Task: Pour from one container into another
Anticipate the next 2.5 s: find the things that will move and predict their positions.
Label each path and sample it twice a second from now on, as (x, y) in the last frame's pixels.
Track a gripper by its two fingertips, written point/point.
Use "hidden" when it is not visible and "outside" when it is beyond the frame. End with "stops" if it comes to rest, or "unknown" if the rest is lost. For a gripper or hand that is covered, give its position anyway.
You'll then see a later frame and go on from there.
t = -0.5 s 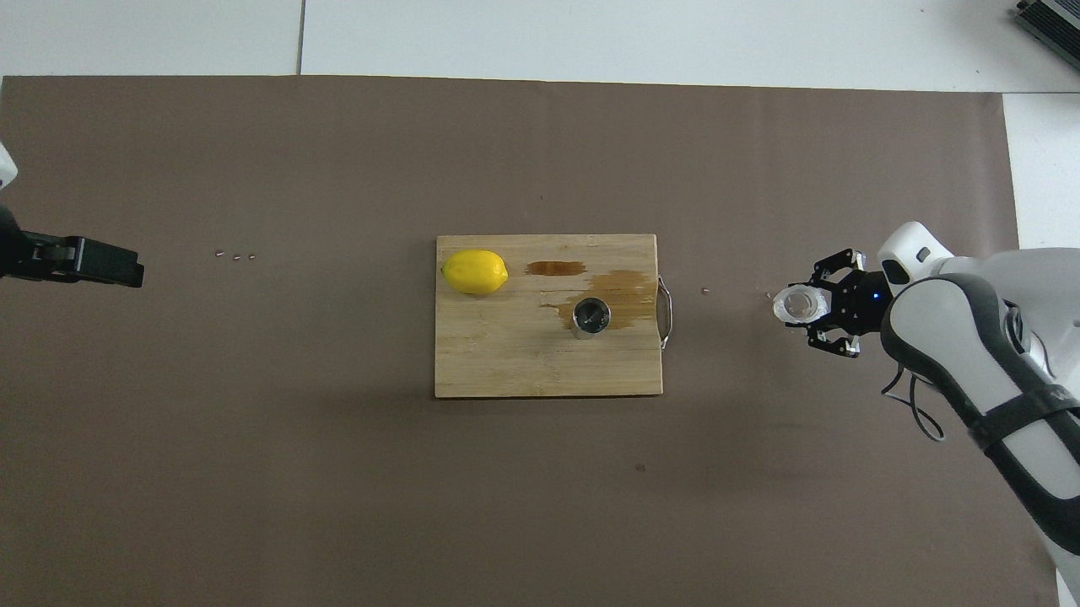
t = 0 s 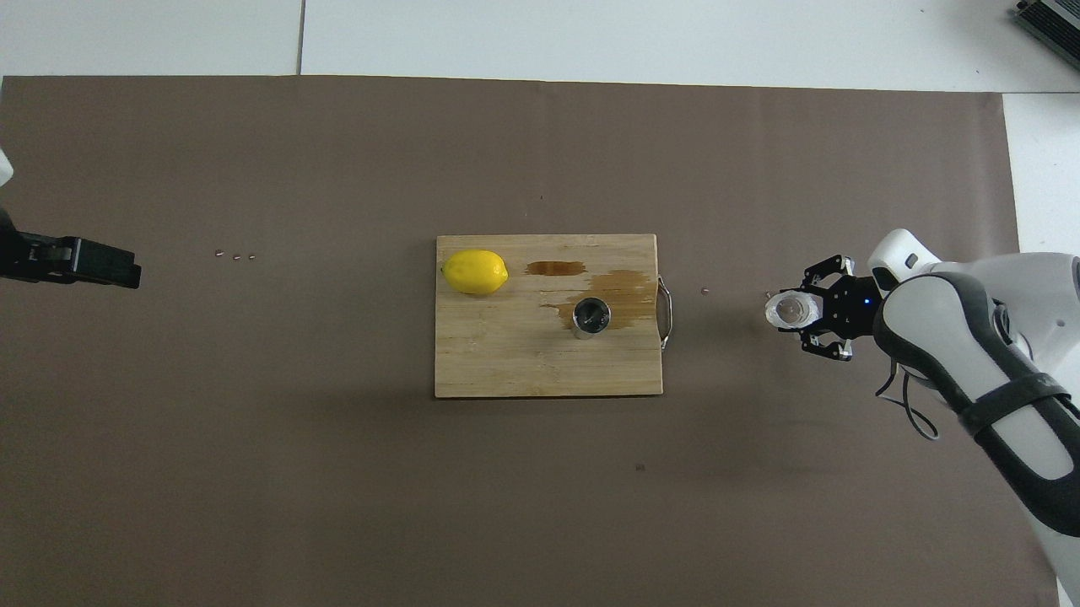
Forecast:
robot's right gripper: (780, 294)/(779, 326) (786, 281)/(785, 335) (792, 278)/(785, 336) (829, 280)/(808, 334) (855, 303)/(816, 343) (889, 338)/(826, 354)

